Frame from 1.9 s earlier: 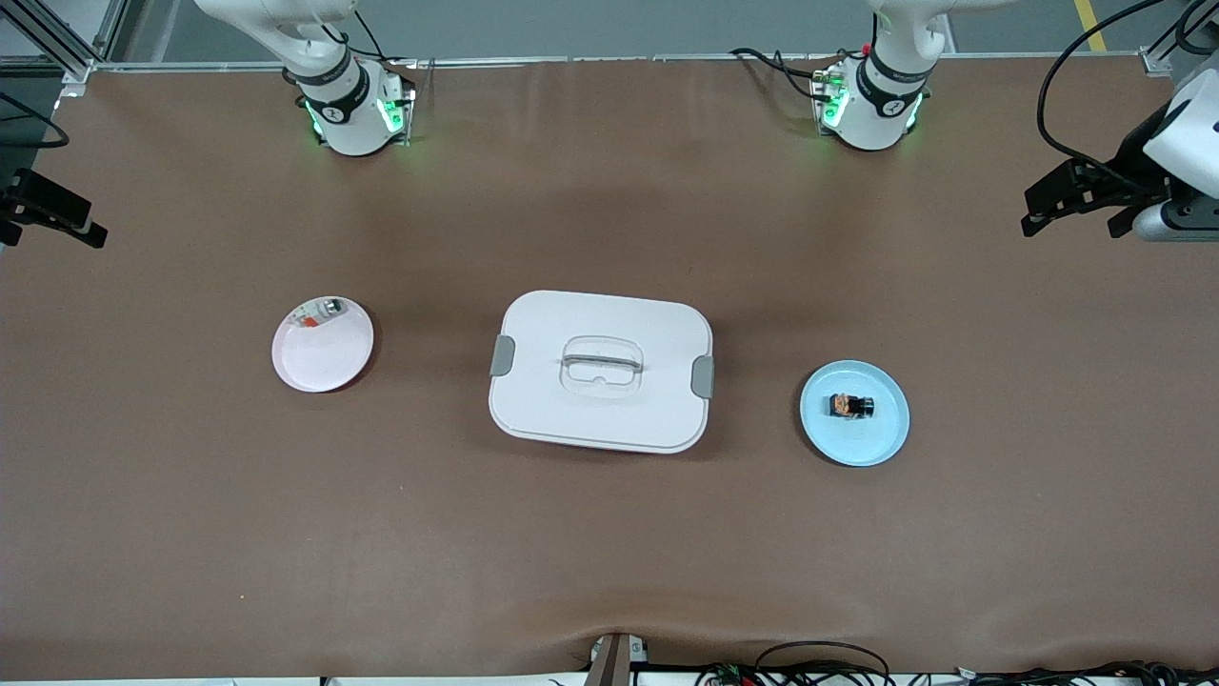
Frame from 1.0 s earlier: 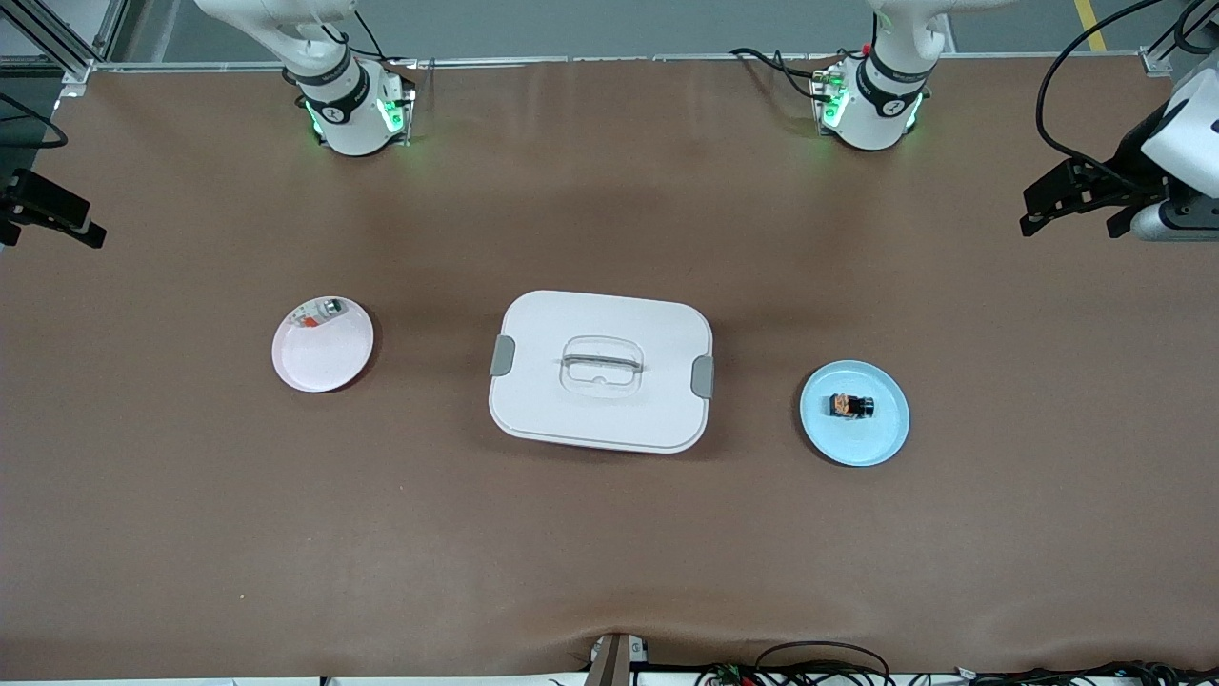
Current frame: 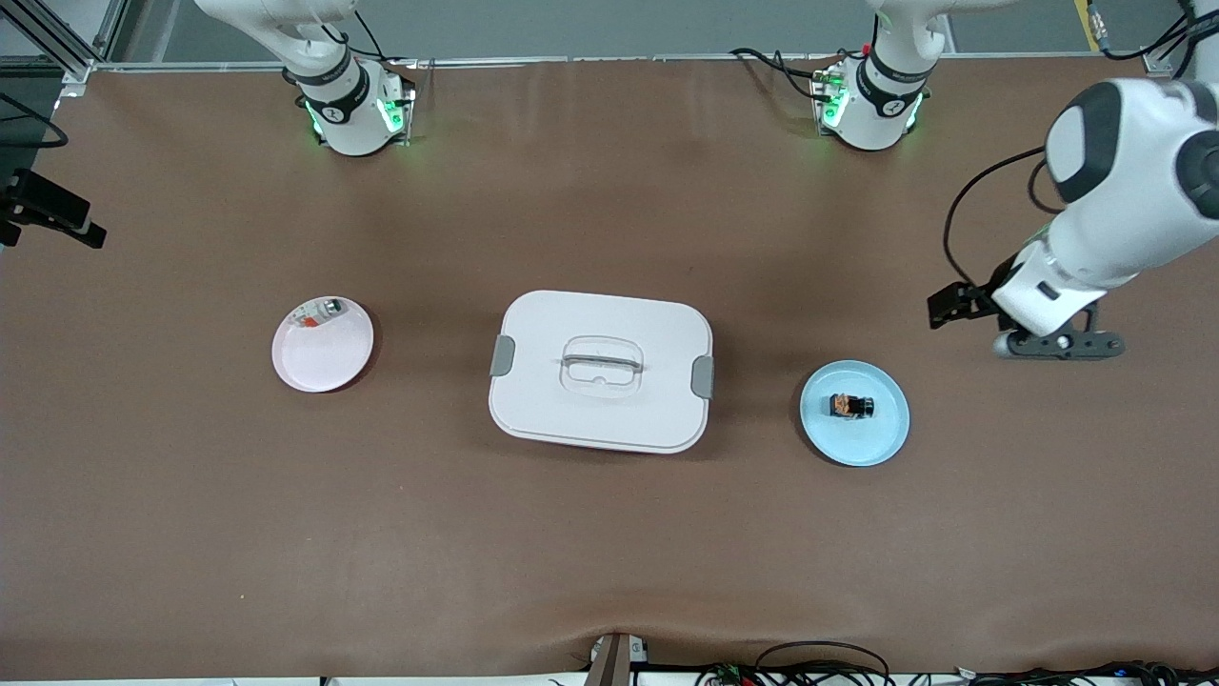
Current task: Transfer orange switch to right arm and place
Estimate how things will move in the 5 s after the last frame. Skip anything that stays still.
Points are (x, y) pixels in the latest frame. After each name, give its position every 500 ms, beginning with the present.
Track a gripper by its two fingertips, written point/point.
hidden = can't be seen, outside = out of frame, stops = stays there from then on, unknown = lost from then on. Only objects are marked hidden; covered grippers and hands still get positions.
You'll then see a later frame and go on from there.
orange and black switch: (851, 406) (851, 406) (851, 406) (851, 406) (851, 406) (851, 406) (851, 406) (848, 404) (863, 388) (877, 359) (822, 330)
robot's left gripper: (935, 323)/(998, 324) (874, 366)/(931, 370) (843, 391)/(897, 395) (836, 404)/(888, 404) (831, 410)/(882, 409) (828, 411)/(879, 411) (830, 410)/(872, 411) (832, 410)/(869, 410) (855, 400)/(895, 394) (864, 366)/(904, 352) (815, 351)/(847, 322)

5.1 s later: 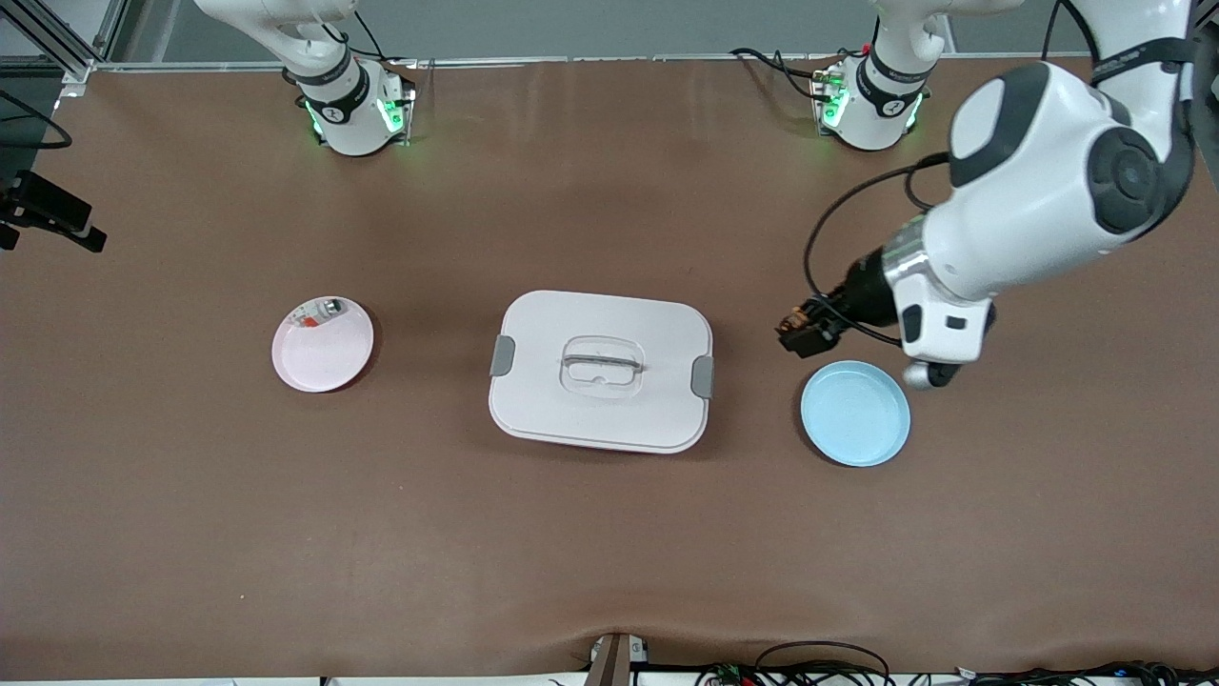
orange and black switch: (800, 322) (693, 307) (620, 294) (555, 264) (529, 252) (528, 252) (528, 252) (528, 252) (527, 252) (523, 251) (517, 249)
robot's left gripper: (783, 342)/(813, 310) (681, 332)/(696, 287) (617, 327)/(621, 280) (542, 287)/(548, 243) (526, 277)/(534, 234) (524, 276)/(532, 233) (524, 278)/(531, 235) (524, 279)/(531, 236) (524, 280)/(531, 237) (518, 275)/(526, 232) (515, 272)/(523, 230)
robot's right gripper: (18, 242)/(99, 244) (12, 243)/(94, 246) (2, 243)/(84, 247) (60, 257)/(131, 248) (200, 271)/(235, 247) (304, 271)/(331, 244) (369, 261)/(400, 226) (453, 253)/(491, 218) (479, 260)/(519, 227) (492, 265)/(534, 235) (511, 264)/(538, 245)

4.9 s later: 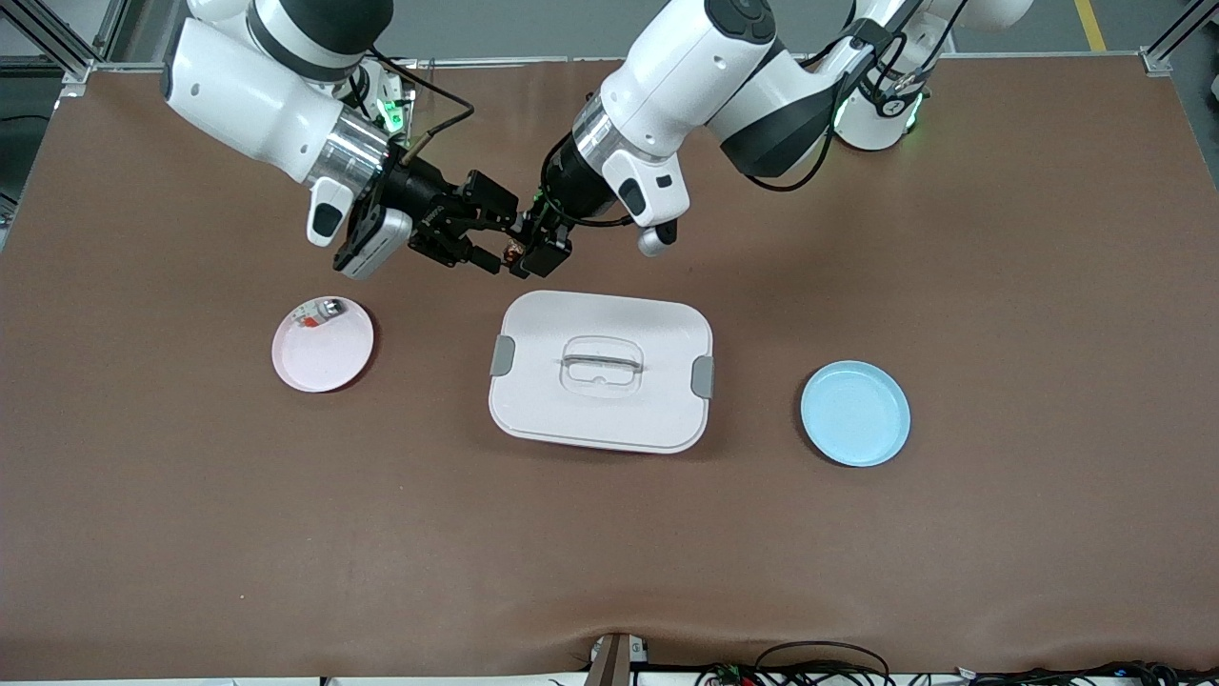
orange and black switch: (518, 250) (514, 248) (516, 250) (518, 256) (481, 269) (389, 289) (321, 310) (302, 330) (311, 344) (320, 348) (322, 351)
robot's left gripper: (515, 271)/(524, 229) (514, 274)/(523, 232) (514, 276)/(525, 224) (515, 278)/(526, 222) (546, 305)/(553, 247) (604, 335)/(614, 281) (695, 349)/(713, 302) (781, 357)/(812, 321) (826, 360)/(870, 339) (866, 360)/(918, 356) (909, 375)/(966, 375)
robot's right gripper: (501, 267)/(537, 242) (521, 259)/(536, 247) (526, 260)/(542, 249) (526, 265)/(542, 253) (476, 274)/(493, 259) (377, 298)/(392, 281) (305, 321)/(317, 302) (289, 339)/(298, 321) (306, 354)/(313, 337) (318, 357)/(324, 341) (320, 361)/(327, 345)

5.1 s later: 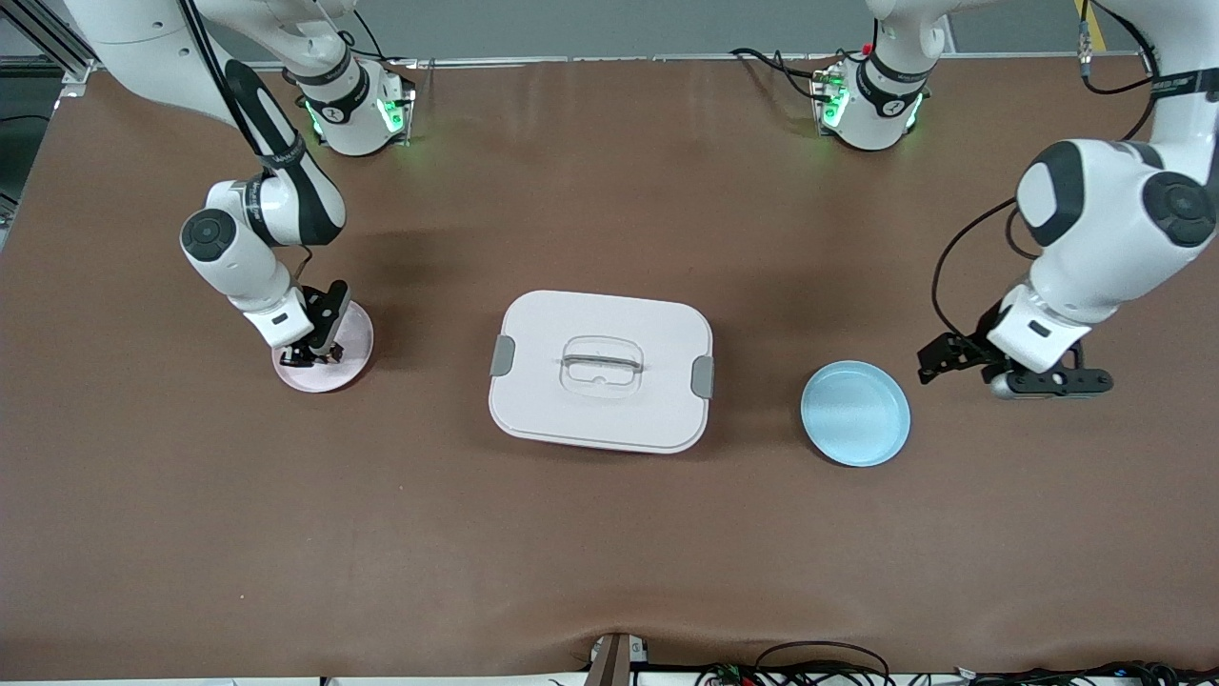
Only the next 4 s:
robot's left gripper: (926, 379)/(984, 379) (977, 375)/(1040, 373) (1030, 352)/(1100, 348) (1034, 328)/(1109, 326) (1048, 316)/(1126, 314) (1057, 298)/(1138, 295) (1048, 285)/(1128, 282) stops
robot's right gripper: (319, 361)/(326, 346) (309, 372)/(325, 332) (299, 368)/(316, 323) (265, 346)/(297, 302) (225, 309)/(276, 277) (182, 291)/(247, 279) (145, 301)/(215, 297) (68, 302)/(146, 302) (26, 271)/(109, 271)

